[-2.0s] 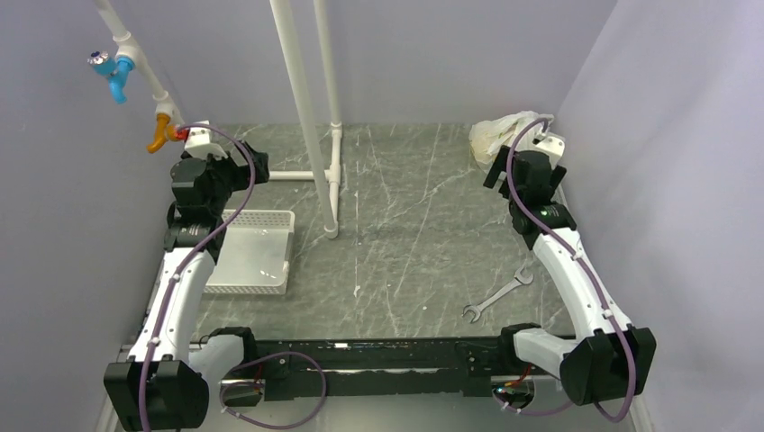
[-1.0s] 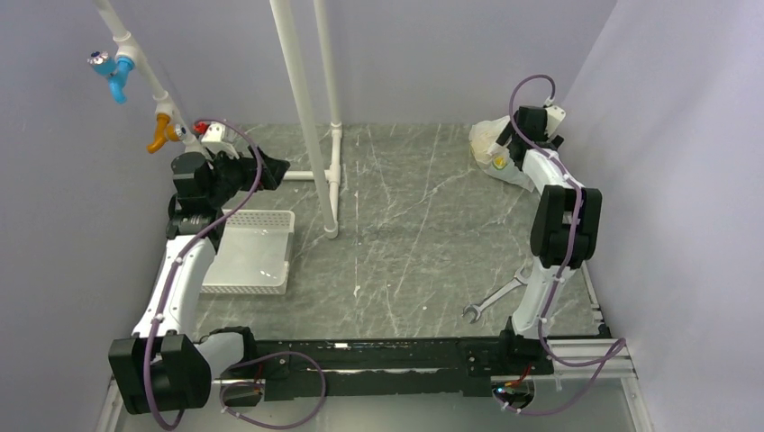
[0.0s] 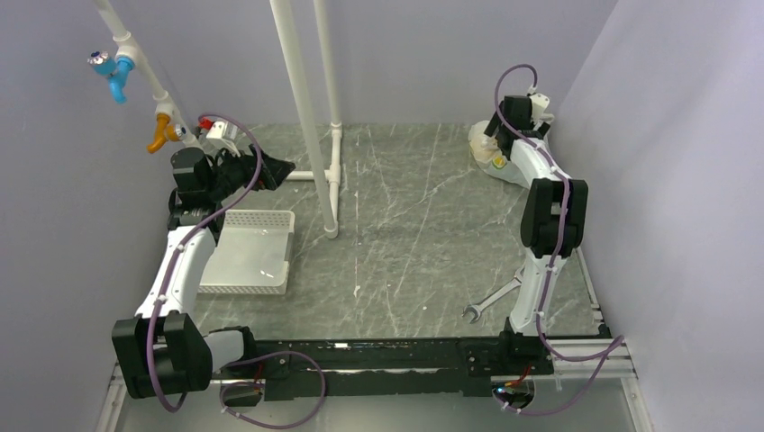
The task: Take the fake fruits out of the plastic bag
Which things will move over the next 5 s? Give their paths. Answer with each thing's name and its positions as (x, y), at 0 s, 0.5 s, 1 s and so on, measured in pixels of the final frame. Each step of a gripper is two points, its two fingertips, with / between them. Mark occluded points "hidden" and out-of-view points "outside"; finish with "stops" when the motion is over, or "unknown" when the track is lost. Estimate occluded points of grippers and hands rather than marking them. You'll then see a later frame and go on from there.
white plastic bag with lemon print: (507, 149) (507, 149) (507, 149) (504, 152) (493, 161) (452, 198) (409, 246) (386, 276) (390, 278) stops
robot's left gripper: (271, 161)/(294, 165) (272, 162)/(294, 164) (273, 163)/(294, 165) (274, 164)/(294, 165) (274, 165)/(294, 166) (266, 174)/(290, 170) (268, 236)/(290, 233) (299, 261)/(315, 263) (349, 253)/(372, 269) (363, 242)/(386, 261) (370, 247)/(390, 264)
robot's right gripper: (498, 133)/(525, 148) (497, 141)/(524, 156) (498, 125)/(525, 141) (500, 141)/(516, 149) (484, 165)/(485, 165) (450, 204)/(450, 204) (414, 261)/(415, 261) (386, 296)/(387, 296) (387, 295)/(407, 283) (417, 255)/(445, 248) (404, 254)/(425, 246)

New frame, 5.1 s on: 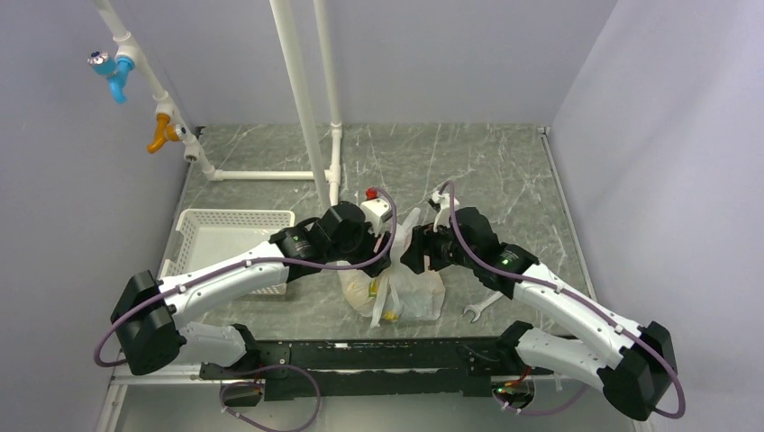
white plastic bag with lemon print: (392, 279) (392, 280) (392, 281) (389, 278) (387, 274) (388, 274) (387, 277) (385, 277) (374, 277) stops
robot's left gripper: (371, 248)/(390, 263) (378, 254)/(386, 260) (383, 258)/(383, 258) (367, 250)/(367, 250) (334, 254)/(334, 254) (334, 243)/(364, 258) (364, 224)/(387, 248) (360, 233)/(372, 245) (343, 239)/(343, 239) (352, 246)/(352, 246) (352, 246)/(352, 246)
robot's right gripper: (402, 258)/(422, 250) (397, 259)/(414, 252) (392, 265)/(409, 257) (403, 256)/(405, 255) (421, 254)/(421, 254) (419, 256)/(420, 255) (416, 256)/(417, 255) (416, 257)/(417, 257) (419, 255)/(423, 254) (391, 256)/(416, 237) (367, 272)/(386, 252)

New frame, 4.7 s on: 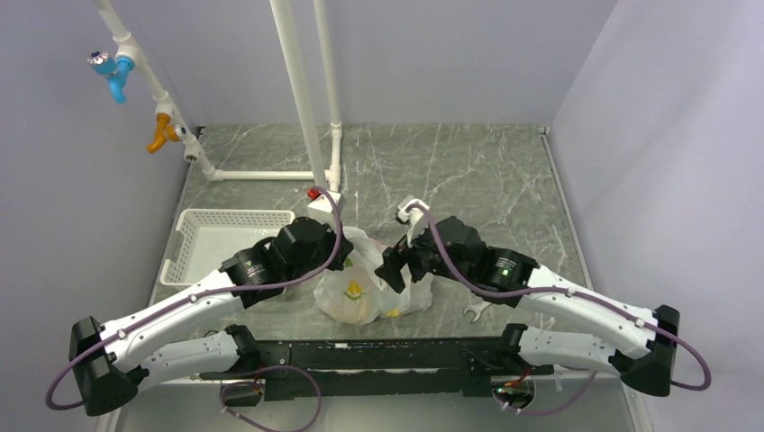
white plastic bag with lemon print: (371, 280) (371, 279) (371, 278) (377, 277) (393, 278) (394, 280) (386, 274) (378, 266) (379, 247) (385, 255) (390, 267)
robot's left gripper: (352, 245)/(352, 245) (352, 247)/(352, 247) (345, 244)/(345, 244) (335, 248)/(335, 248) (322, 251)/(350, 260) (341, 225)/(371, 242) (346, 241)/(373, 259) (356, 229)/(356, 229) (330, 204)/(330, 204) (351, 239)/(351, 239) (354, 246)/(354, 246)
robot's right gripper: (376, 270)/(398, 245) (369, 264)/(383, 250) (378, 256)/(385, 250) (402, 242)/(402, 241) (407, 239)/(407, 239) (403, 243)/(404, 243) (409, 244)/(409, 243) (412, 241)/(413, 240) (419, 201)/(420, 201) (412, 234)/(423, 230) (388, 214)/(421, 194)

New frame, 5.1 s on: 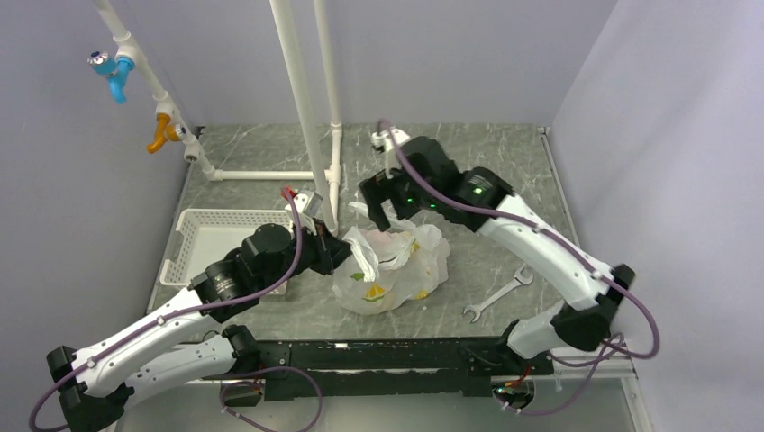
white plastic bag with lemon print: (390, 267) (391, 270) (409, 282) (411, 283) (411, 283) (409, 272) (401, 219) (399, 189) (397, 198) (394, 208) (390, 215)
yellow fake fruit: hidden (411, 252) (426, 267) (426, 271) hidden hidden hidden (365, 193) (364, 206) (363, 218) (362, 227)
red fake fruit: hidden (386, 258) (408, 272) (411, 273) hidden (406, 270) hidden hidden hidden hidden hidden
robot's left gripper: (354, 246)/(354, 246) (350, 246)/(350, 246) (336, 251)/(360, 262) (362, 236)/(381, 273) (391, 239)/(394, 279) (373, 212)/(373, 212) (371, 139)/(371, 139) (356, 190)/(356, 190) (331, 226)/(346, 231) (332, 212)/(359, 225) (330, 234)/(336, 237)
robot's right gripper: (371, 215)/(403, 193) (381, 209)/(381, 209) (420, 225)/(421, 225) (412, 232)/(412, 232) (413, 232)/(413, 231) (423, 214)/(423, 214) (454, 119)/(455, 119) (449, 203)/(450, 203) (430, 246)/(431, 246) (414, 266)/(429, 260) (420, 233)/(449, 219)

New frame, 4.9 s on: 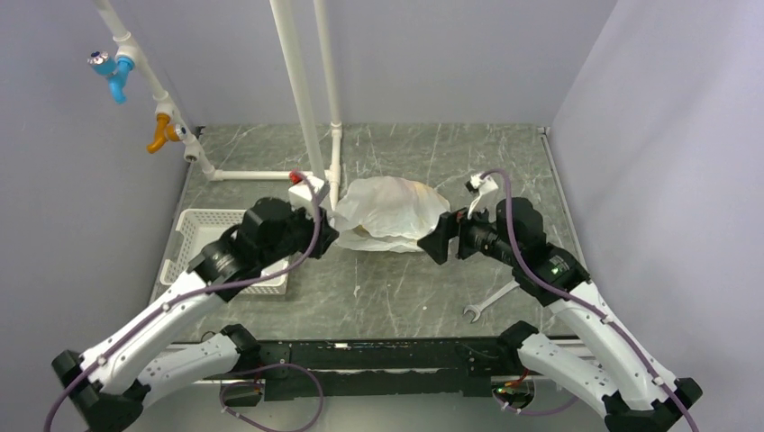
white plastic bag with lemon print: (390, 215) (391, 220) (392, 220) (389, 220) (385, 229) (382, 233) (381, 235) (374, 239) (367, 246) (369, 261) (381, 260)
robot's left gripper: (333, 230)/(338, 233) (334, 238)/(334, 238) (331, 237)/(331, 237) (328, 240)/(328, 240) (324, 250)/(324, 250) (315, 249)/(331, 260) (329, 243)/(335, 254) (370, 251)/(370, 251) (371, 280)/(371, 280) (372, 292)/(372, 292) (371, 260)/(381, 264)
robot's right gripper: (419, 240)/(446, 227) (385, 214)/(416, 194) (366, 235)/(395, 209) (391, 232)/(418, 214) (407, 216)/(408, 215) (396, 232)/(397, 232) (391, 235)/(392, 234) (389, 231)/(389, 231) (392, 240)/(406, 232) (397, 290)/(428, 280) (418, 285)/(419, 285)

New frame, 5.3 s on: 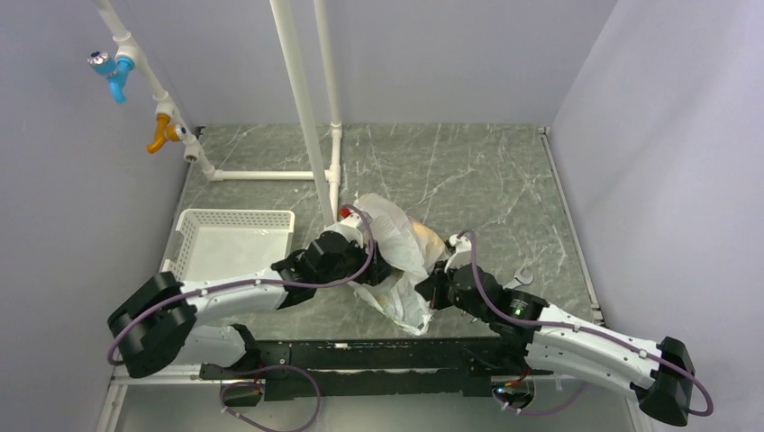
green fake fruit: hidden hidden hidden hidden hidden (369, 257) (307, 250) hidden hidden hidden (202, 253)
robot's left gripper: (378, 263)/(393, 269) (389, 252)/(409, 261) (399, 249)/(422, 259) (401, 253)/(420, 261) (392, 238)/(412, 247) (362, 265)/(379, 277) (275, 257)/(298, 256) (253, 263)/(279, 258) (252, 260)/(289, 251) (294, 259)/(318, 261) (353, 276)/(371, 286)
robot's right gripper: (416, 286)/(417, 285) (418, 282)/(418, 282) (418, 282)/(418, 282) (422, 282)/(422, 281) (420, 281)/(420, 281) (421, 273)/(422, 273) (418, 270)/(418, 269) (422, 266)/(422, 266) (421, 266)/(422, 266) (422, 266)/(423, 265) (418, 272)/(419, 272)

